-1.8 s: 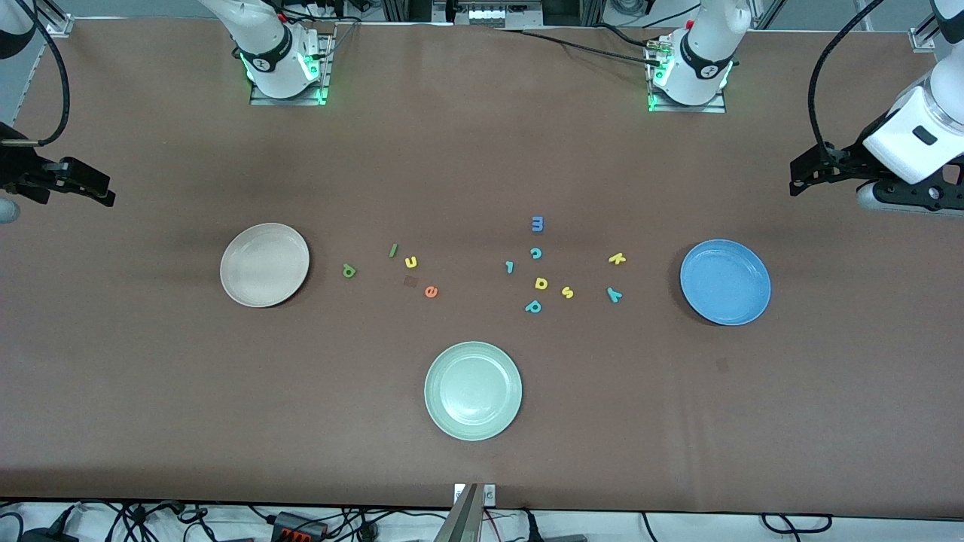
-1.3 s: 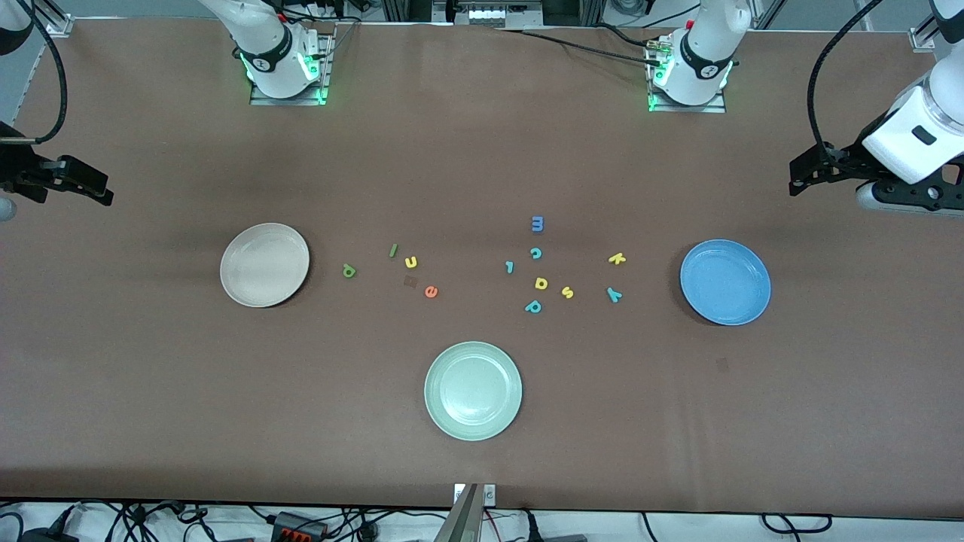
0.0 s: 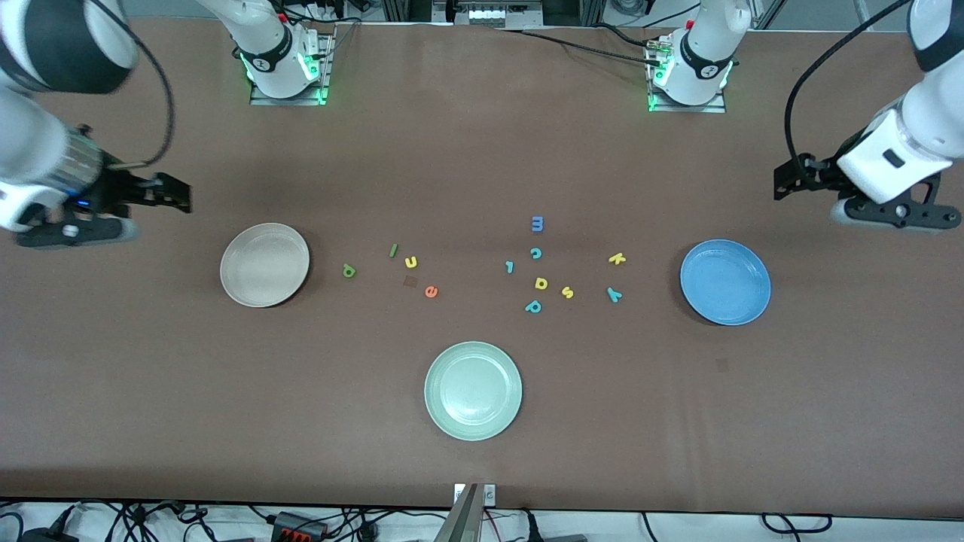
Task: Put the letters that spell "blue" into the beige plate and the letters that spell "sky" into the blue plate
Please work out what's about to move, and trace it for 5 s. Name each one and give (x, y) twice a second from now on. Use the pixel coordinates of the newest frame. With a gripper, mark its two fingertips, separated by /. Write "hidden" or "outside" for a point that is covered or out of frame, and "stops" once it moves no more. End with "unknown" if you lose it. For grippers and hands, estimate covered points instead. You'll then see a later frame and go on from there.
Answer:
robot's left gripper: (777, 195)/(836, 201) (732, 238)/(787, 248) (709, 258)/(760, 268) (659, 284)/(704, 294) (611, 298)/(652, 297) (599, 298)/(637, 293) (598, 296)/(631, 291) (606, 295)/(623, 293) (608, 295)/(618, 294) (632, 303)/(643, 303) (724, 299)/(736, 300)
robot's right gripper: (129, 214)/(185, 208) (253, 234)/(301, 226) (299, 254)/(339, 242) (316, 274)/(351, 259) (335, 277)/(360, 265) (339, 277)/(359, 267) (347, 275)/(358, 269) (309, 278)/(322, 273) (241, 259)/(253, 256) (247, 266)/(275, 258) (312, 257)/(352, 252)

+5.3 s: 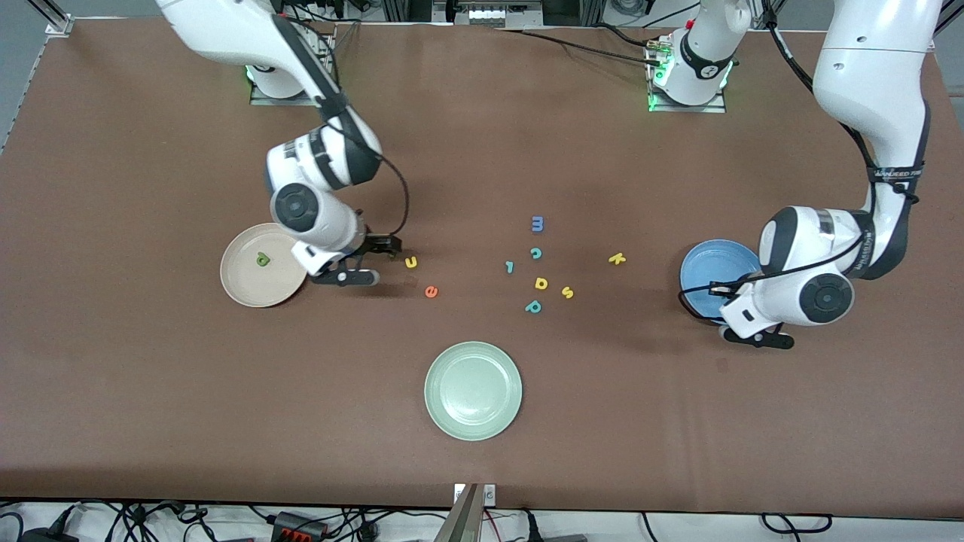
robot's left gripper: (721, 290)/(733, 292) (682, 286)/(715, 292) (625, 282)/(667, 285) (587, 285)/(626, 278) (590, 292)/(626, 279) (586, 296)/(621, 279) (569, 304)/(601, 283) (561, 299)/(583, 286) (564, 296)/(573, 291) (567, 297)/(574, 292) (627, 303)/(636, 300)
robot's right gripper: (352, 251)/(390, 251) (384, 243)/(406, 248) (388, 245)/(401, 248) (388, 246)/(399, 249) (384, 257)/(387, 258) (306, 251)/(310, 252) (284, 250)/(287, 250) (270, 263)/(297, 264) (331, 268)/(371, 261) (384, 270)/(421, 259) (396, 268)/(422, 260)

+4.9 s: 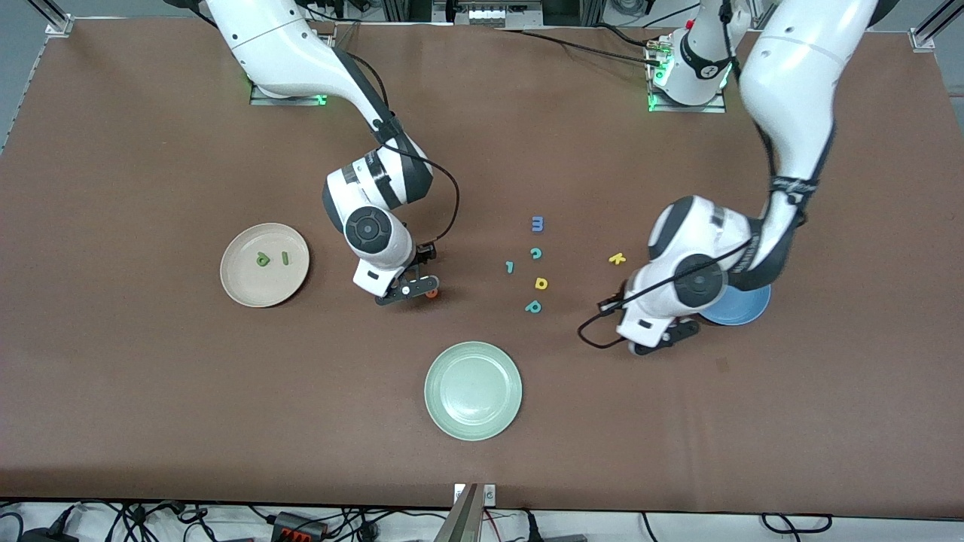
yellow letter k: (616, 259) (616, 259) (616, 259) (616, 259) (616, 259) hidden hidden hidden hidden hidden (652, 269)
robot's left gripper: (612, 302)/(621, 299) (688, 300)/(699, 299) (733, 285)/(743, 284) (721, 276)/(730, 276) (707, 266)/(726, 266) (656, 253)/(696, 261) (610, 236)/(642, 261) (605, 239)/(630, 268) (615, 251)/(630, 269) (618, 259)/(624, 266) (665, 266)/(672, 274)
robot's right gripper: (395, 269)/(423, 260) (402, 264)/(423, 258) (404, 264)/(414, 261) (376, 272)/(386, 270) (268, 262)/(279, 261) (265, 258)/(278, 257) (280, 279)/(321, 276) (359, 286)/(399, 293) (405, 285)/(442, 293) (419, 287)/(446, 292) (426, 290)/(437, 293)

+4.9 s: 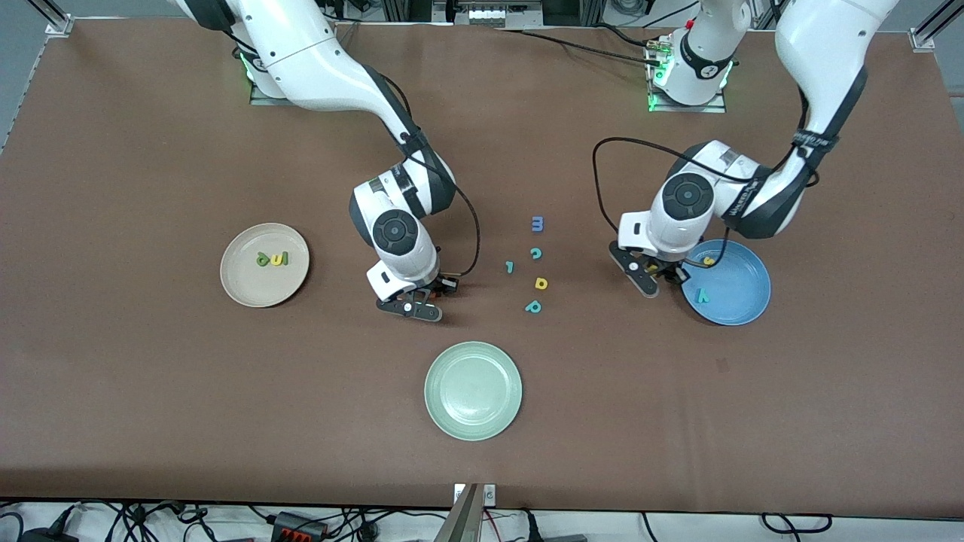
yellow letter k: (652, 269) hidden hidden hidden (721, 289) stops
robot's left gripper: (653, 266)/(660, 274) (719, 269)/(727, 277) (729, 275)/(744, 289) (726, 248)/(761, 279) (738, 221)/(782, 250) (729, 212)/(778, 235) (788, 208)/(845, 213) (816, 194)/(877, 195) (815, 184)/(877, 185) stops
robot's right gripper: (425, 290)/(440, 292) (425, 294)/(436, 295) (340, 283)/(353, 283) (253, 262)/(265, 261) (240, 269)/(252, 267) (221, 271)/(253, 266) (156, 244)/(203, 241) (111, 241)/(165, 239) (38, 226)/(98, 228) (36, 217)/(97, 219) (47, 189)/(106, 192)

